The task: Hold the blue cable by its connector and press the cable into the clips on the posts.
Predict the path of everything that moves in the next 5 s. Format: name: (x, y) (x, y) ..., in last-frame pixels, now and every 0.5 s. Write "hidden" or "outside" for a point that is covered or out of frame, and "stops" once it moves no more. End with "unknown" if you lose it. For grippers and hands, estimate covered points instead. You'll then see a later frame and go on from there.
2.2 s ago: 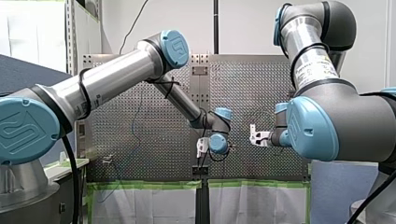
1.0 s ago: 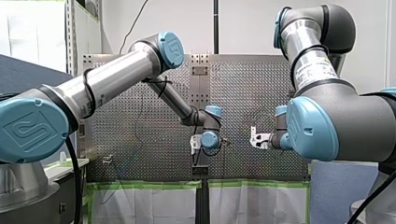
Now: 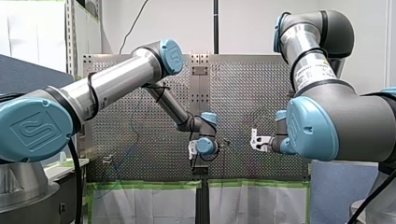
robot's left gripper: (217, 147) (215, 145) (216, 137) (213, 137) (212, 139) (216, 141) (221, 133) (221, 142) stops
robot's right gripper: (258, 143) (258, 139) (261, 137) (262, 140) (264, 140) (266, 142) stops

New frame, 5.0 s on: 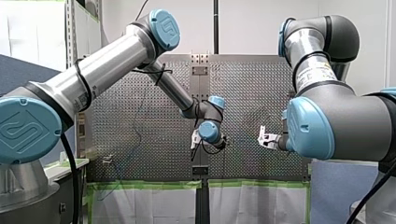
blue cable: (178, 131) (178, 130) (176, 125) (175, 121) (174, 118) (174, 117) stops
robot's left gripper: (223, 143) (219, 140) (213, 129) (211, 123) (206, 115) (196, 107) (186, 111) (175, 122) stops
robot's right gripper: (267, 142) (267, 143) (267, 143) (266, 143) (266, 143) (266, 143) (266, 143) (270, 135) stops

